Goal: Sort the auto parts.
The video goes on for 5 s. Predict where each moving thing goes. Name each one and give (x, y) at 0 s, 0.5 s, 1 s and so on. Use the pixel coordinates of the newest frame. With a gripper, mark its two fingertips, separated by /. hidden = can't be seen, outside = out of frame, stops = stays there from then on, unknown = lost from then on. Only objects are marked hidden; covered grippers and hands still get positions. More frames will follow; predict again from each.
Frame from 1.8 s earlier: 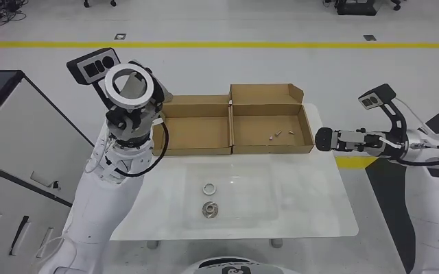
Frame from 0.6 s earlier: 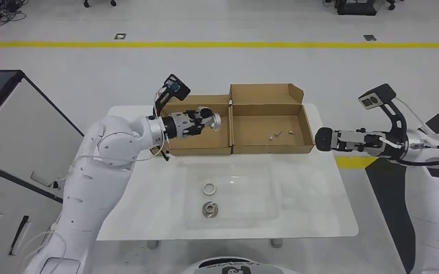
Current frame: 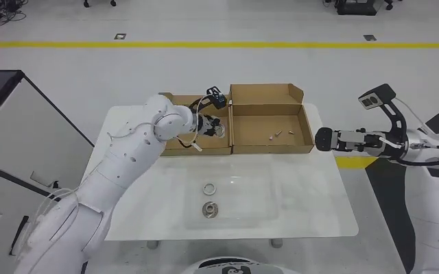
silver metal ring: (219, 130) (218, 135) (214, 135) (214, 137) (215, 139) (215, 139) (215, 139) hidden (215, 139) stops
robot's left gripper: (217, 127)/(217, 127) (215, 132)/(215, 132) (211, 131)/(211, 131) (209, 134)/(210, 135) (200, 116)/(221, 137) (210, 96)/(232, 117) (225, 98)/(245, 124) (219, 119)/(240, 153) (220, 138)/(239, 176) (223, 152)/(236, 193) (216, 166)/(224, 207)

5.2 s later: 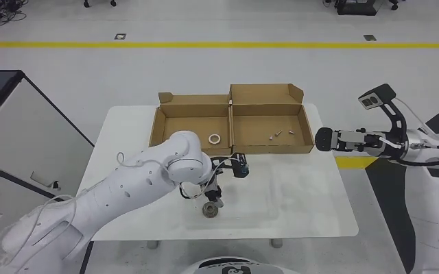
silver metal ring: hidden hidden hidden (209, 189) (210, 189) (210, 189) (211, 189) (212, 190) (217, 194) stops
robot's left gripper: (214, 170)/(220, 208) (210, 174)/(213, 202) (210, 175)/(213, 197) (207, 176)/(210, 194) (206, 175)/(209, 192) (209, 175)/(212, 193) (213, 172)/(213, 192) (214, 174)/(213, 193) (222, 180)/(219, 199) stops

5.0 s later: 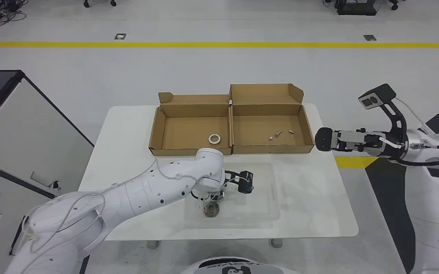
silver metal ring: (218, 195) (221, 191) (226, 175) (231, 157) (230, 142) (220, 131) (189, 107) (132, 77) (122, 81) (126, 90) (178, 105)
robot's left gripper: (219, 182)/(217, 198) (219, 187)/(219, 188) (226, 170)/(226, 171) (242, 145)/(242, 146) (237, 129)/(237, 130) (233, 123)/(233, 124) (208, 95)/(207, 96) (130, 51)/(128, 52) (181, 84)/(180, 85) (162, 80)/(161, 81) (193, 93)/(192, 94)

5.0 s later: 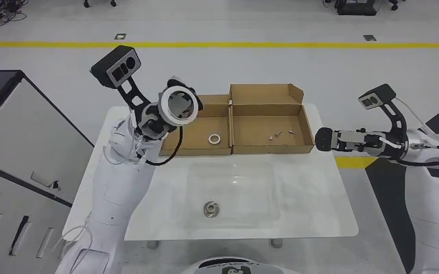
silver metal ring: (178, 105) (154, 97) (154, 97) (195, 93) (222, 89) (219, 98) (207, 114) (202, 122) (198, 130) (198, 134) (195, 136)
robot's left gripper: (193, 93)/(192, 94) (174, 84)/(173, 85) (173, 83)/(171, 84) (214, 85)/(214, 86) (226, 81)/(226, 82) (217, 92)/(218, 93) (205, 109)/(206, 109) (196, 119)/(196, 119) (195, 128)/(195, 128) (194, 131)/(195, 131) (193, 133)/(193, 134)

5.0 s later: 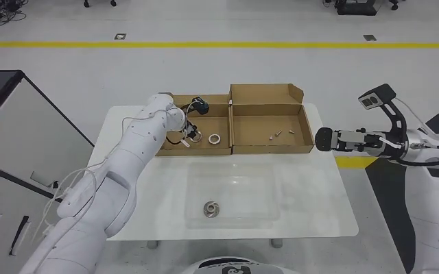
robot's left gripper: (193, 133)/(193, 134) (191, 138)/(192, 138) (183, 123)/(202, 142) (192, 102)/(212, 126) (204, 123)/(221, 160) (219, 151)/(232, 192) (219, 154)/(232, 194) (213, 168)/(224, 208) (206, 173)/(214, 213) (209, 187)/(213, 221) (209, 194)/(212, 220)

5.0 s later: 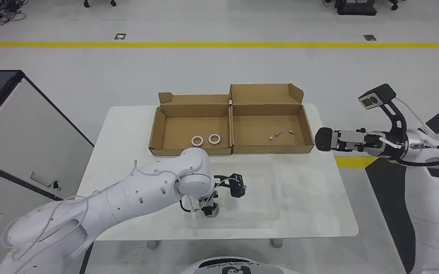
steel flange with bolt holes: (211, 210) (211, 210) (214, 203) (216, 202) (217, 201) (217, 199) (224, 190) (224, 187) (230, 174) (215, 162) (195, 150)
robot's left gripper: (209, 194)/(212, 220) (207, 196)/(210, 216) (212, 197)/(213, 207) (215, 192)/(217, 208) (215, 192)/(217, 207) (215, 194)/(216, 200) (221, 186)/(222, 193) (221, 181)/(222, 189) (226, 174)/(228, 181) (230, 135)/(233, 142) (213, 139)/(204, 150)

